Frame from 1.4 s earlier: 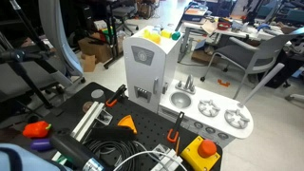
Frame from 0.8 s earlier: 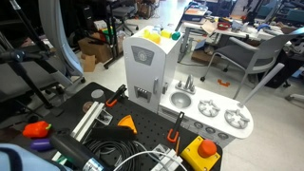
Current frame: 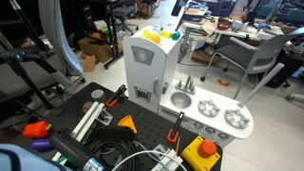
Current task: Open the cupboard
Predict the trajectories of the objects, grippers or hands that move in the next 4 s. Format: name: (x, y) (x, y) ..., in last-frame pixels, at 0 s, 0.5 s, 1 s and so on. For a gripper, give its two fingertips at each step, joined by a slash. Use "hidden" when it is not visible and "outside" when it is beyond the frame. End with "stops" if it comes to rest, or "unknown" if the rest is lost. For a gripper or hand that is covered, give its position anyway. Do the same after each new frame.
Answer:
white arched cupboard door: (144, 74) (144, 74) (144, 74) (144, 74) (144, 74) (144, 74) (142, 73) (128, 71) (113, 67)
gripper: (174, 15)/(155, 3) (173, 34)/(163, 25) (172, 43)/(166, 36) (170, 46)/(166, 42) (166, 46)/(162, 43) (163, 46)/(160, 43) (156, 46)/(153, 45) (133, 32)/(127, 36) (131, 27)/(124, 32)

